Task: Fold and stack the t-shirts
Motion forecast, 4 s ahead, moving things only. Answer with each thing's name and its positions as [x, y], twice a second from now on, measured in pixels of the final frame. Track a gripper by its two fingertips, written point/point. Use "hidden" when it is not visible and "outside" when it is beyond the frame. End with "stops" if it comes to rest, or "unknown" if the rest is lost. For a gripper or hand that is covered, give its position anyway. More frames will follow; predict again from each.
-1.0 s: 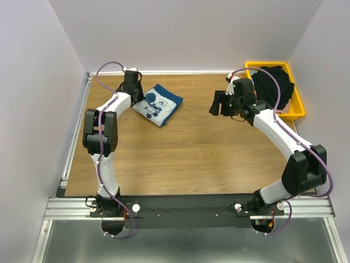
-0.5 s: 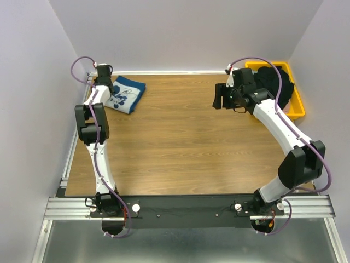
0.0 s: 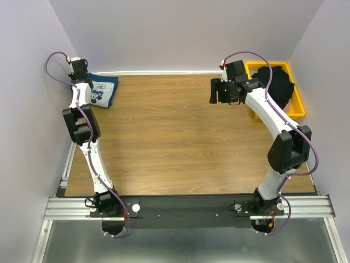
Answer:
folded blue Mickey Mouse t-shirt: [101, 90] [100, 91] [100, 91] [99, 90] [96, 84] stops
robot's left gripper: [80, 88]/[80, 88] [80, 95]/[90, 90] [96, 110]/[102, 98] [97, 103]/[102, 93] [97, 99]/[102, 88] [108, 91]/[120, 81] [102, 112]/[118, 105] [96, 131]/[111, 124] [96, 132]/[111, 125]
robot's right gripper: [211, 102]/[223, 101] [210, 104]/[223, 103] [212, 110]/[226, 109] [214, 113]/[229, 113] [215, 112]/[229, 112] [232, 105]/[251, 107] [263, 119]/[283, 124] [266, 124]/[286, 130] [266, 125]/[286, 131]

